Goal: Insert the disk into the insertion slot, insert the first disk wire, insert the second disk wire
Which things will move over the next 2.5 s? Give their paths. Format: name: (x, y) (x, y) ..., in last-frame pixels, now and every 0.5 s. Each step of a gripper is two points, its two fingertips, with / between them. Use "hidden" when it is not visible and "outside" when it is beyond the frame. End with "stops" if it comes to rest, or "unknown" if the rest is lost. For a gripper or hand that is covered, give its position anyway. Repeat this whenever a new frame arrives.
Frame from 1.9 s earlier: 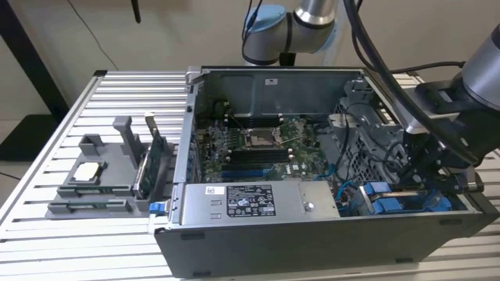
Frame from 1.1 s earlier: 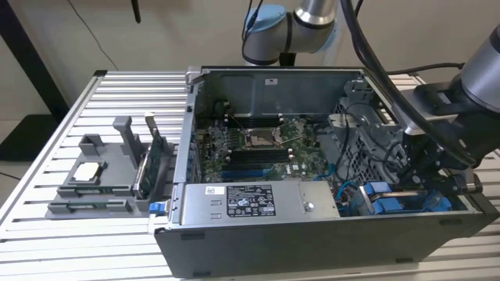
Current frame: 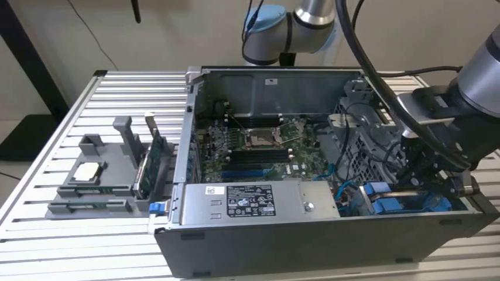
gripper: (403, 179)/(405, 182) (404, 174)/(409, 182) (407, 170)/(412, 178) (410, 167)/(414, 175) (412, 164)/(417, 172) (413, 163)/(417, 171)

